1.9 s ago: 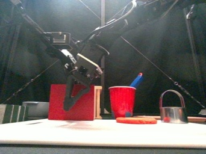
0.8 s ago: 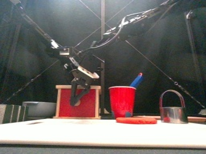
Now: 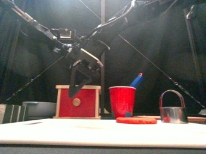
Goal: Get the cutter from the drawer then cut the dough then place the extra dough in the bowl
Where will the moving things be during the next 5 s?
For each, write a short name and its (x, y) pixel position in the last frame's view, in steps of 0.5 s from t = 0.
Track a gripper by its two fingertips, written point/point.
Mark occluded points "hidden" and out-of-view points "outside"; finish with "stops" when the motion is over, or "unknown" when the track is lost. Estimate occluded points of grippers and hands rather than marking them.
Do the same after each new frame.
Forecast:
round metal cutter: (173, 109) (173, 109) (173, 109) (173, 109) (173, 109) (173, 109) (168, 105) (145, 90) (133, 98) (135, 100) (135, 103)
robot's left gripper: (94, 71)/(96, 71) (82, 63)/(84, 61) (89, 62)/(90, 60) (93, 68)/(93, 66) (93, 67)/(93, 66) (92, 68)/(93, 67) (92, 69)/(92, 68) (90, 69)/(91, 68) (86, 72)/(86, 71) stops
robot's right gripper: (74, 90)/(74, 90) (92, 75)/(92, 76) (127, 71)/(127, 74) (153, 77)/(150, 84) (169, 85)/(164, 90) (171, 89)/(164, 92) (168, 91)/(165, 93) (143, 74)/(142, 77) (132, 83)/(131, 85) (133, 85)/(132, 86) (132, 89)/(131, 90)

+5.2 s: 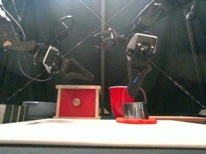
robot's left gripper: (85, 72)/(86, 71) (85, 72)/(86, 71) (92, 65)/(93, 63) (101, 68)/(103, 63) (110, 72)/(112, 66) (110, 86)/(112, 83) (116, 88)/(119, 85) (116, 89)/(119, 86) (116, 89)/(119, 87) (116, 91)/(118, 89) (115, 95)/(116, 95)
robot's right gripper: (133, 90)/(132, 91) (132, 81)/(129, 85) (136, 59)/(131, 69) (144, 58)/(138, 69) (145, 69)/(139, 78) (146, 84)/(142, 91) (147, 84)/(142, 91) (149, 86)/(143, 92) (147, 90)/(143, 95) (147, 93)/(145, 95) (147, 97)/(146, 99)

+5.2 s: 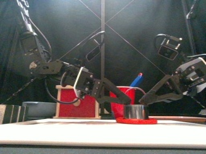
round metal cutter: (136, 106) (135, 107) (135, 108) (135, 109) (135, 109) (134, 108) (131, 107) stops
flat red dough: (136, 121) (136, 121) (136, 121) (136, 121) (136, 122) (135, 121) (133, 121) stops
robot's left gripper: (114, 103)/(115, 103) (113, 109)/(114, 109) (111, 112)/(113, 113) (109, 117)/(110, 117) (108, 119)/(109, 120) (109, 113)/(110, 114) (110, 105)/(112, 104) (115, 88)/(115, 87) (106, 90)/(104, 89) (104, 94)/(103, 95) (104, 101)/(104, 103)
robot's right gripper: (147, 101)/(146, 102) (147, 109)/(146, 109) (147, 109)/(146, 110) (147, 109)/(146, 110) (147, 109)/(146, 110) (145, 108)/(143, 109) (139, 100)/(137, 104) (134, 85)/(132, 91) (135, 88)/(131, 95) (135, 81)/(133, 91) (136, 77)/(133, 88)

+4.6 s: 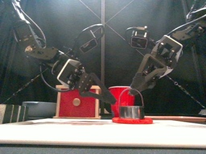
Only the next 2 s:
robot's left gripper: (105, 96)/(104, 97) (104, 103)/(103, 105) (106, 105)/(105, 107) (106, 110)/(105, 112) (105, 110)/(105, 113)
robot's right gripper: (136, 80)/(133, 90) (136, 79)/(132, 89) (135, 84)/(131, 93) (134, 84)/(131, 93) (131, 87)/(129, 94)

